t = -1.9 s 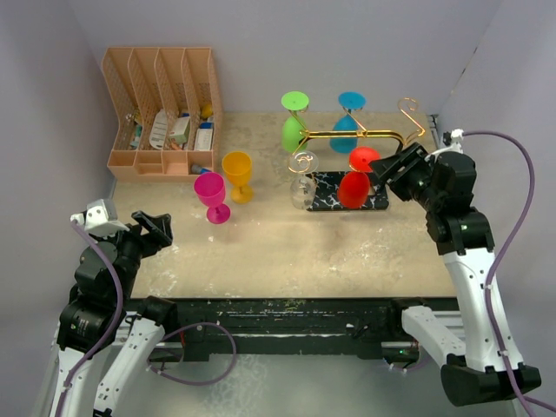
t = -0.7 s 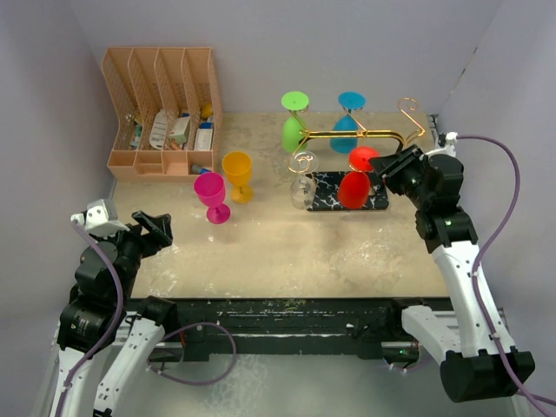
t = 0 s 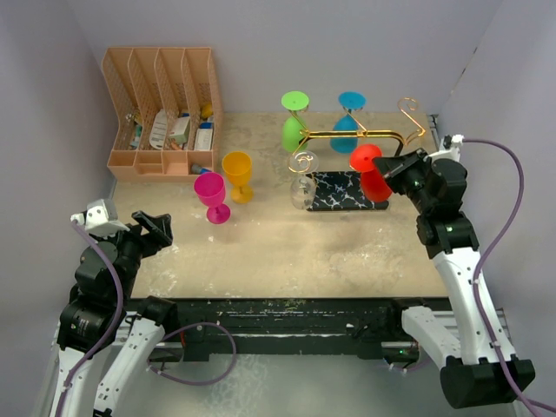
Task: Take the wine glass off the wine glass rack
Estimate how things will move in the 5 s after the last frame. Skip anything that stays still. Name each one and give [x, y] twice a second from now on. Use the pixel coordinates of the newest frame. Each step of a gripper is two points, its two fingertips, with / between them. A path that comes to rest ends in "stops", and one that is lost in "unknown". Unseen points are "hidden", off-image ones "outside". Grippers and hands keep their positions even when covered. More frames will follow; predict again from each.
red wine glass: [372, 177] [363, 180] [358, 175] [373, 156] [383, 128] [321, 101] [251, 143] [237, 164] [229, 179] [221, 195] [214, 208]
robot's left gripper: [141, 223]/[167, 215] [141, 223]/[167, 215] [141, 223]/[167, 215] [141, 223]/[167, 215] [141, 223]/[167, 215] [150, 223]/[178, 214] [134, 216]/[151, 200] [187, 236]/[193, 215] [195, 241]/[194, 218] [197, 239]/[194, 221] [200, 232]/[200, 232]
robot's right gripper: [377, 159]/[377, 159] [369, 164]/[369, 164] [366, 158]/[366, 158] [379, 142]/[379, 142] [388, 120]/[388, 120] [336, 99]/[336, 99] [233, 172]/[233, 172] [222, 211]/[222, 211] [213, 223]/[213, 223] [208, 240]/[208, 240] [206, 251]/[206, 251]

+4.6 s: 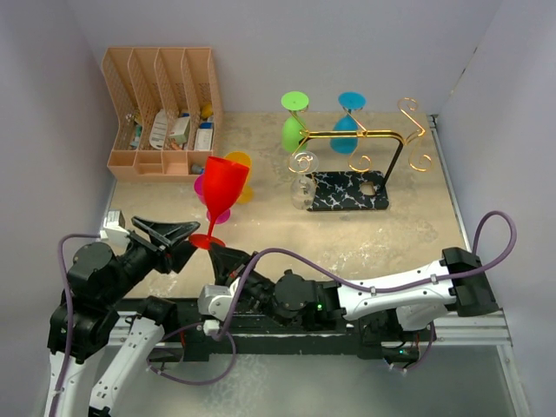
red wine glass: [219, 199] [212, 211] [196, 231] [178, 246] [176, 250] [176, 250] [175, 247] [169, 233] [169, 214] [176, 206] [183, 211]
robot's left gripper: [200, 238]/[198, 223] [200, 233]/[200, 233] [175, 248]/[175, 248] [146, 257]/[146, 257] [142, 261]/[142, 261] [142, 260]/[142, 260] [140, 259]/[140, 259] [127, 267]/[137, 254] [93, 270]/[108, 253] [111, 248]/[132, 234] [114, 246]/[136, 233]
robot's right gripper: [208, 245]/[208, 245] [206, 255]/[208, 248] [238, 254]/[246, 237] [244, 189]/[256, 171] [210, 221]/[214, 203] [203, 224]/[206, 207] [192, 218]/[192, 216] [186, 209]/[186, 209] [179, 181]/[179, 181] [191, 192]/[191, 192] [192, 195]/[192, 195]

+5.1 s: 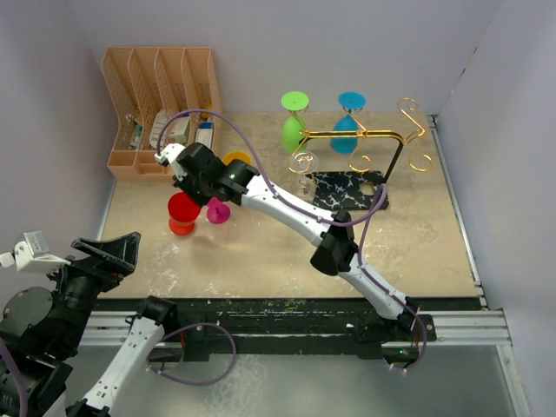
blue wine glass: [347, 125] [347, 125] [347, 125] [347, 125] [347, 125] [347, 125] [347, 125] [347, 124] [356, 120] [349, 119] [364, 120]
robot's left gripper: [115, 246]/[136, 233] [116, 244]/[138, 231] [117, 233]/[141, 221] [166, 186]/[193, 183] [219, 161]/[238, 156] [213, 169]/[231, 165] [205, 177]/[224, 173] [203, 182]/[222, 177] [203, 185]/[222, 180] stops
robot's right gripper: [193, 198]/[193, 198] [188, 207]/[196, 198] [183, 160]/[197, 147] [305, 66]/[318, 68] [365, 73]/[374, 83] [366, 86]/[374, 94] [362, 96]/[369, 103] [359, 100]/[362, 103] [361, 94]/[361, 94] [356, 96]/[356, 96] [369, 95]/[369, 95]

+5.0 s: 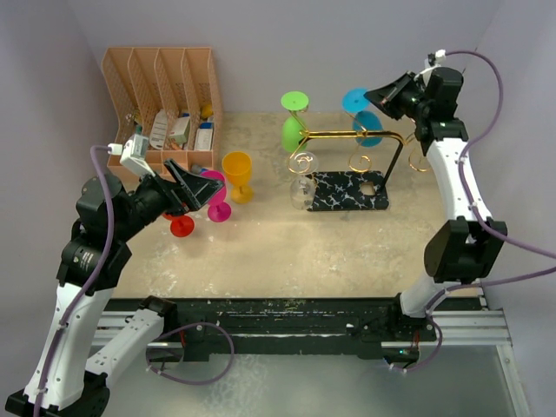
blue wine glass: [364, 120] [380, 106] [374, 72] [319, 102] [263, 167] [247, 184] [242, 190] [239, 192] [226, 200] [208, 211] [198, 225]
robot's left gripper: [202, 187]/[221, 182] [200, 189]/[219, 185] [197, 192]/[214, 188] [185, 203]/[196, 196] [180, 217]/[180, 204] [193, 231]/[189, 212] [211, 232]/[207, 213] [219, 225]/[219, 222] [212, 222]/[212, 222] [176, 231]/[176, 231] [164, 243]/[164, 243]
robot's right gripper: [368, 95]/[368, 95] [384, 83]/[384, 83] [375, 57]/[375, 57] [311, 114]/[311, 114] [234, 210]/[234, 210] [227, 228]/[227, 228] [224, 237]/[224, 237] [218, 241]/[218, 241] [233, 254]/[239, 240] [271, 209]/[283, 194] [248, 159]/[256, 145]

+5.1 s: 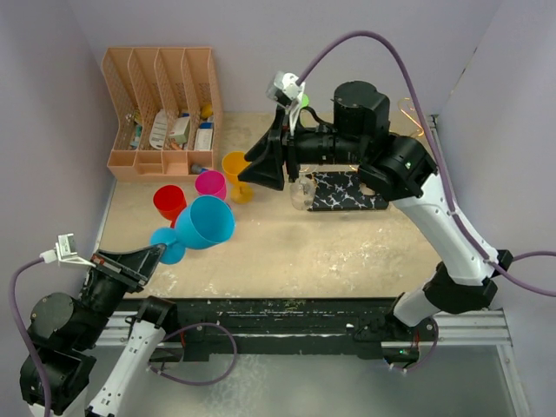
robot's left gripper: [163, 244]/[163, 244] [163, 241]/[163, 241] [155, 243]/[161, 239] [115, 249]/[131, 234] [115, 248]/[133, 234] [120, 247]/[138, 233] [123, 246]/[141, 232] [128, 241]/[146, 228] [136, 239]/[154, 227] [143, 236]/[161, 224] [146, 235]/[164, 223]
robot's right gripper: [239, 173]/[245, 157] [220, 201]/[223, 186] [212, 197]/[212, 197] [215, 202]/[215, 202] [215, 222]/[215, 222] [205, 213]/[212, 205] [203, 193]/[212, 183] [272, 70]/[284, 67] [313, 79]/[320, 83] [312, 79]/[318, 83] [307, 91]/[314, 94]

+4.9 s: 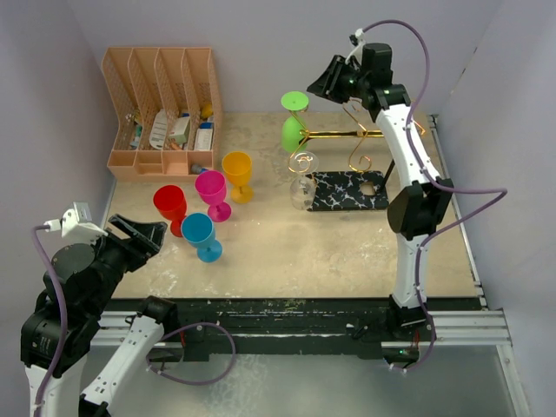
green wine glass: [295, 124] [295, 124] [300, 119] [306, 111] [301, 111] [300, 117] [314, 115] [312, 95] [282, 97] [257, 159] [249, 174]
robot's left gripper: [146, 235]/[164, 223] [146, 235]/[164, 223] [146, 235]/[164, 223] [146, 235]/[164, 223] [146, 237]/[164, 225] [145, 238]/[163, 226] [145, 238]/[163, 226] [148, 232]/[168, 219] [173, 210]/[188, 196] [185, 207]/[185, 190] [208, 222]/[208, 203]
robot's right gripper: [308, 90]/[315, 93] [301, 97]/[307, 99] [301, 98]/[303, 98] [300, 95]/[300, 95] [299, 94]/[299, 94] [295, 96]/[295, 96] [312, 102]/[312, 102] [321, 82]/[321, 82] [280, 110]/[280, 110] [242, 216]/[242, 216] [234, 214]/[234, 214]

